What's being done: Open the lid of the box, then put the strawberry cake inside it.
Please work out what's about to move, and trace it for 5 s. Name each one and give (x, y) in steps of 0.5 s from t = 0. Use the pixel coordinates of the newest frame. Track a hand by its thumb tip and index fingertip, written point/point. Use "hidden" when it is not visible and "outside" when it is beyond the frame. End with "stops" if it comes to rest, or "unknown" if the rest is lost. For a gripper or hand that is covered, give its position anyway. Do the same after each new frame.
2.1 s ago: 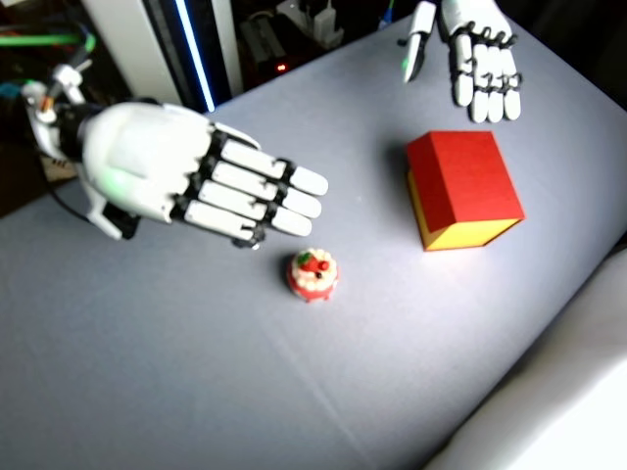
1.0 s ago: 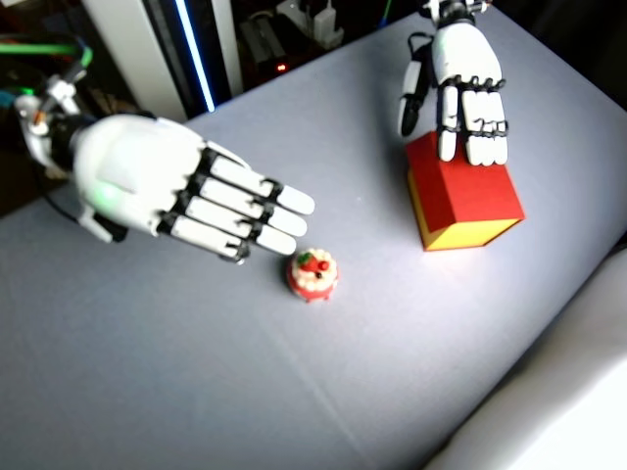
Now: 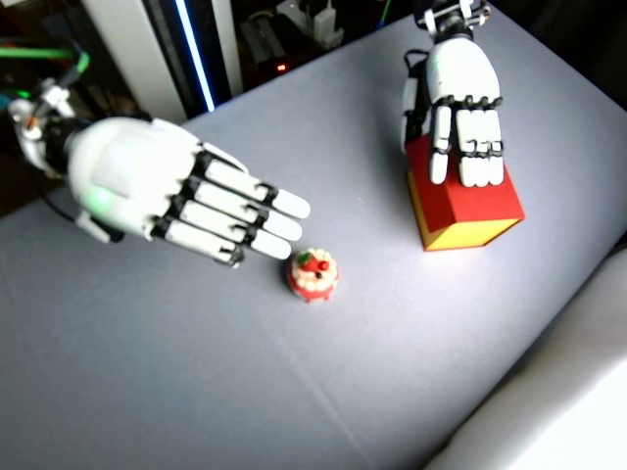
red and yellow lidded box: (463, 191) (463, 189) (463, 187) (484, 178) (505, 172) (470, 190) (463, 194) stops
left robot hand: (247, 173)/(309, 211) (246, 174)/(307, 212) (246, 175)/(306, 213) (246, 176)/(306, 214) (252, 181)/(312, 216) (283, 200)/(344, 219) (306, 228)/(361, 249) (318, 251)/(362, 275) (322, 244)/(353, 261) (347, 219)/(372, 229) (390, 186)/(415, 194)
right robot hand: (408, 153)/(437, 182) (421, 138)/(465, 172) (435, 123)/(492, 162) (486, 117)/(556, 132) (538, 115)/(620, 99) (496, 110)/(593, 103) (463, 98)/(544, 93) (443, 88)/(510, 79) (441, 84)/(507, 72) (441, 82)/(502, 71) (441, 81)/(498, 72)

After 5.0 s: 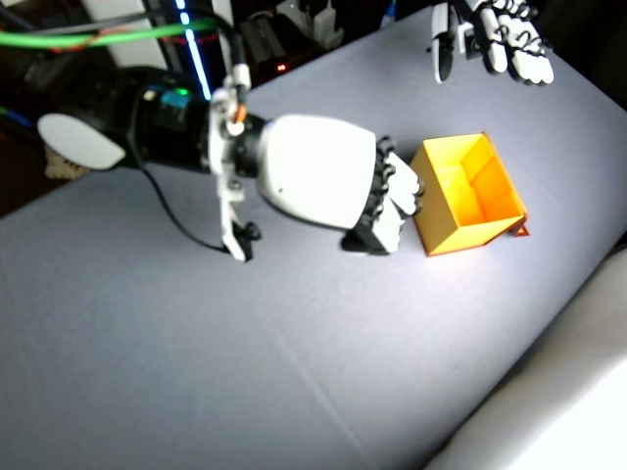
red and yellow lidded box: (463, 194) (463, 194) (463, 194) (467, 193) (470, 192) (472, 191) (481, 185) stops
small strawberry cake: hidden hidden hidden (467, 192) (471, 194) (474, 190) (482, 177) (485, 174) (494, 174) (493, 181) (496, 184)
left robot hand: (390, 186)/(415, 194) (437, 175)/(463, 182) (468, 166)/(502, 174) (470, 172)/(509, 179) (471, 172)/(510, 180) (470, 171)/(512, 177) (460, 170)/(516, 166) (462, 168)/(519, 164) (470, 168)/(526, 165) (469, 175)/(526, 172) (472, 178)/(529, 175)
right robot hand: (441, 81)/(498, 72) (441, 82)/(499, 75) (440, 88)/(495, 84) (442, 92)/(498, 90) (443, 94)/(495, 94) (443, 94)/(495, 94) (443, 93)/(499, 95) (441, 94)/(496, 98) (441, 97)/(494, 101) (439, 99)/(492, 105) (435, 101)/(485, 108)

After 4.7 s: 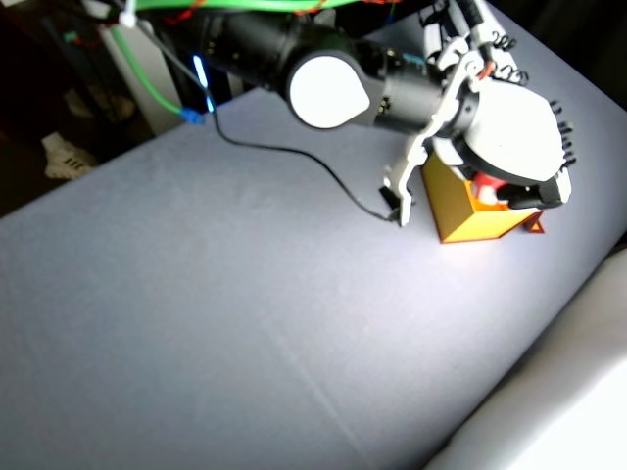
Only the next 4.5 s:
small strawberry cake: (494, 180) (497, 186) (501, 179) (502, 165) (500, 170) (500, 177) (505, 184) (491, 192) (476, 201) (476, 201)
left robot hand: (470, 174)/(527, 171) (474, 180)/(531, 178) (477, 175)/(533, 171) (477, 161)/(535, 156) (475, 165)/(534, 162) (472, 171)/(536, 168) (473, 168)/(558, 166) (472, 153)/(578, 138) (470, 137)/(598, 110) (435, 130)/(528, 103)
right robot hand: (438, 100)/(491, 106) (434, 101)/(481, 109) (431, 102)/(474, 112) (431, 103)/(472, 114) (430, 103)/(471, 115) (428, 105)/(468, 117) (428, 104)/(469, 115) (429, 101)/(471, 110) (429, 98)/(474, 104) (435, 89)/(491, 93)

